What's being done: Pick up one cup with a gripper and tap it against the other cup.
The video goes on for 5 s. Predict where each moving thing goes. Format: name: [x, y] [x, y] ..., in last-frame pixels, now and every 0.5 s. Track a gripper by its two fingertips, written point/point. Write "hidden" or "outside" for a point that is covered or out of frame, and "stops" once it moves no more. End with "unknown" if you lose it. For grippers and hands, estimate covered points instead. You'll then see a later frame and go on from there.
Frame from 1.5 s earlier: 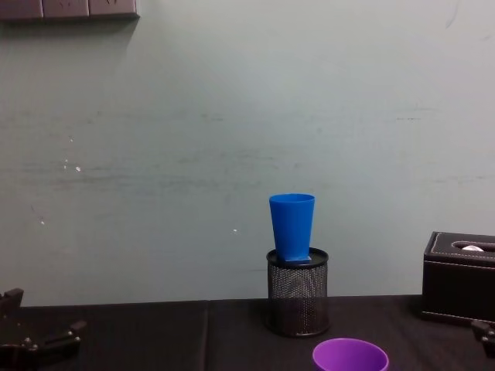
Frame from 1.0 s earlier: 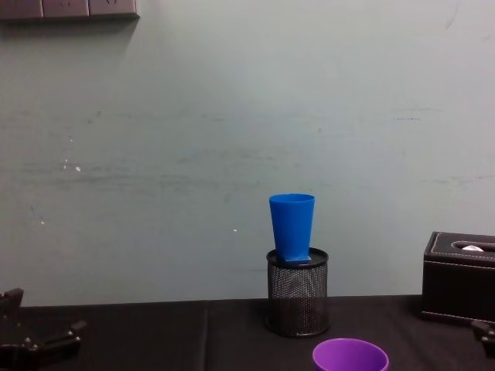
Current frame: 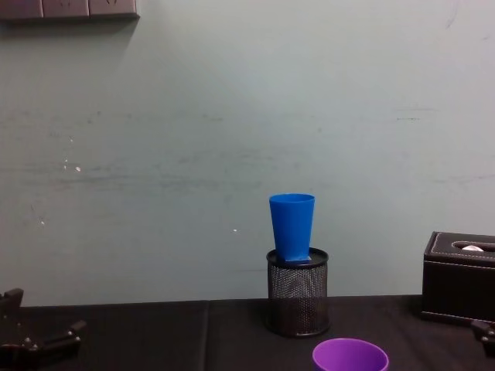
purple plastic cup: [350, 360] [350, 360] [350, 360] [350, 360] [350, 360] [349, 358] [346, 358] [345, 359] [346, 359] [346, 359] [348, 344]
robot's right gripper: [477, 331]/outside [457, 305]/outside outside/[454, 329] outside/[406, 362] outside/[369, 355] outside/[348, 339] outside/[342, 346] outside/[340, 345] outside/[339, 348] outside/[335, 351] [311, 354]/[337, 326]

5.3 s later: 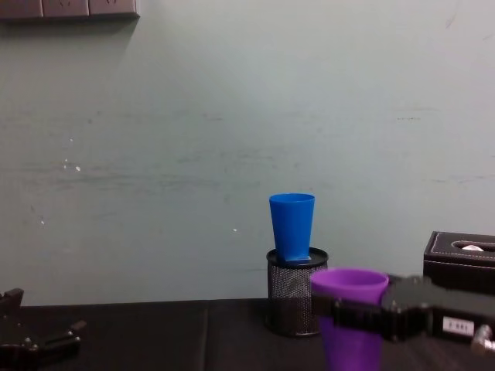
purple plastic cup: [350, 320] [347, 270] [343, 263] [339, 258] stops
robot's right gripper: [313, 301]/[340, 281] [311, 248]/[337, 233] [306, 238]/[332, 223] stops

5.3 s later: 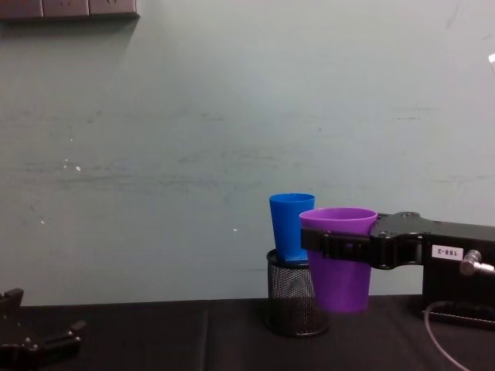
purple plastic cup: [340, 259] [335, 243] [324, 221] [317, 213] [315, 211] [312, 207] [309, 204] [305, 200] [306, 197] stops
robot's right gripper: [303, 239]/[330, 223] [299, 223]/[327, 209] [291, 201]/[323, 192] [285, 194]/[316, 187] [284, 191]/[314, 185] [282, 188]/[312, 181] [280, 186]/[309, 180] [277, 180]/[307, 175] [277, 179]/[308, 174] [277, 181]/[309, 175] [275, 178]/[307, 172]

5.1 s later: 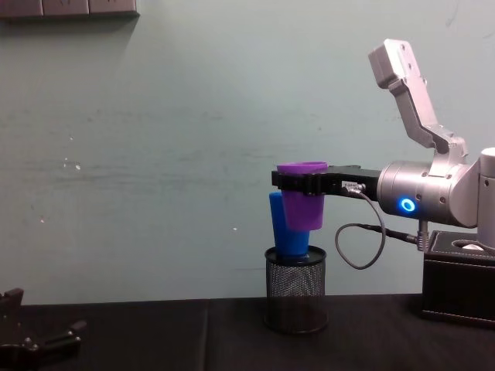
purple plastic cup: [303, 195] [302, 196] [302, 195] [302, 196] [302, 196] [302, 196] [302, 195] [301, 195] [301, 199] [303, 204] [306, 213]
robot's right gripper: [275, 179]/[307, 172] [275, 179]/[306, 173] [275, 179]/[306, 172] [275, 179]/[306, 173] [275, 179]/[306, 173] [275, 179]/[306, 173] [275, 179]/[306, 173] [272, 178]/[303, 172] [272, 180]/[304, 174] [273, 183]/[303, 177] [274, 193]/[300, 184]

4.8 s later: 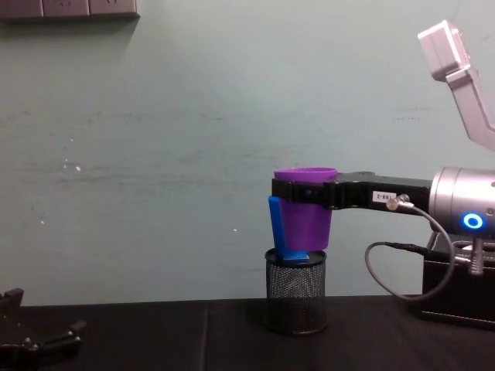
purple plastic cup: [306, 208] [306, 220] [304, 224] [303, 224] [302, 228] [301, 239] [298, 256] [301, 275] [315, 298] [329, 322] [348, 346]
robot's right gripper: [274, 188]/[302, 180] [274, 200]/[300, 191] [273, 204]/[298, 195] [272, 203]/[298, 194] [273, 208]/[298, 199] [267, 218]/[291, 207] [262, 237]/[282, 223] [261, 243]/[280, 228] [260, 244]/[279, 230] [281, 285]/[296, 264] [316, 358]/[328, 323]

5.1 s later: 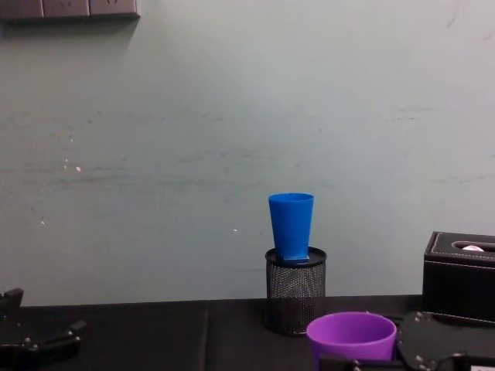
purple plastic cup: [352, 351] [358, 362] [356, 364] [356, 365] [357, 366] [358, 367] stops
robot's right gripper: [319, 366]/[331, 329] outside/[338, 356] outside/[336, 363] outside/[338, 361] outside/[340, 359] outside/[341, 341] [334, 302]/[364, 269] [338, 287]/[388, 271] [361, 286]/[419, 273] stops

